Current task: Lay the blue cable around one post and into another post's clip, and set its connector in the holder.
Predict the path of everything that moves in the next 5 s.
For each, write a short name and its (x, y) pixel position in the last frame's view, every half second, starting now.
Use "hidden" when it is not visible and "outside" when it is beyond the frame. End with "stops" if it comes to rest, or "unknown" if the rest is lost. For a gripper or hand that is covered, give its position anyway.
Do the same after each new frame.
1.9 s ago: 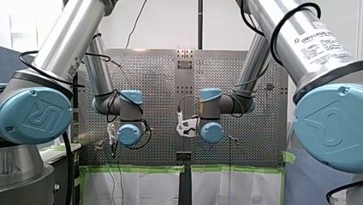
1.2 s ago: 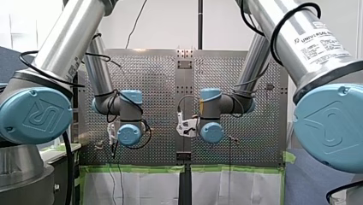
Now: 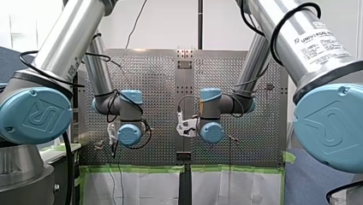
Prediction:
blue cable: (121, 164) (121, 164) (119, 166) (118, 167) (124, 164) (124, 156) (121, 148) (116, 139) (110, 131) (102, 124) (96, 118)
robot's left gripper: (143, 125) (143, 125) (144, 128) (144, 128) (149, 120) (147, 109) (138, 100) (127, 91) (122, 78) (116, 66) (111, 54)
robot's right gripper: (197, 122) (197, 121) (196, 129) (199, 144) (196, 137) (193, 123) (193, 100) (189, 75) (180, 62) (172, 60) (165, 51)

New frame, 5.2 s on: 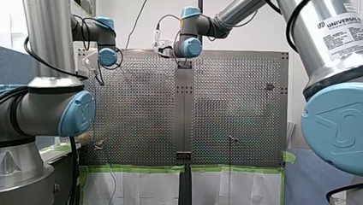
blue cable: (95, 116) (93, 113) (91, 112) (91, 112) (92, 113) (93, 114) (95, 116) (97, 114) (100, 111) (107, 110) (114, 108)
robot's left gripper: (109, 53) (100, 44) (93, 43) (98, 46) (98, 51) (99, 63) (100, 71) (102, 72) (103, 74) (105, 78) (106, 78)
robot's right gripper: (163, 51) (161, 43) (158, 40) (157, 37) (158, 45) (159, 51) (162, 59) (167, 71) (174, 82) (185, 93) (200, 101)

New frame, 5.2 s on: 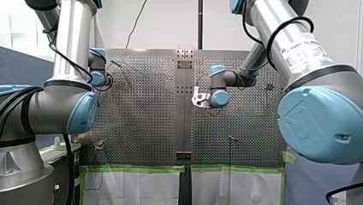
blue cable: (117, 108) (126, 107) (133, 106) (139, 108) (145, 111) (152, 110) (158, 110) (162, 111) (161, 116) (158, 117) (156, 116)
robot's right gripper: (208, 104) (229, 111) (244, 118) (248, 136) (260, 158) (268, 166) (278, 171) (290, 182) (284, 181) (279, 166) (277, 152)

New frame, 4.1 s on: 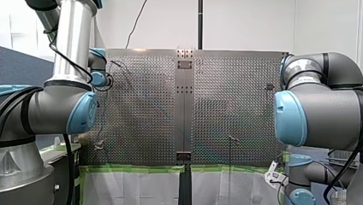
blue cable: (160, 117) (158, 117) (156, 116) (154, 115) stops
robot's left gripper: (107, 81) (107, 81) (106, 81) (106, 81) (106, 81) (105, 83) (108, 86) (108, 86) (106, 81) (104, 78) (95, 65)
robot's right gripper: (282, 179) (280, 164) (273, 148) (266, 134) (268, 121) (267, 125) (264, 128) stops

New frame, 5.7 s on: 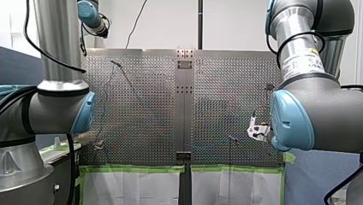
robot's left gripper: (103, 33) (109, 40) (112, 50) (109, 54) (104, 55) (104, 54) (111, 51) (124, 70) (131, 90) (144, 109) (158, 118)

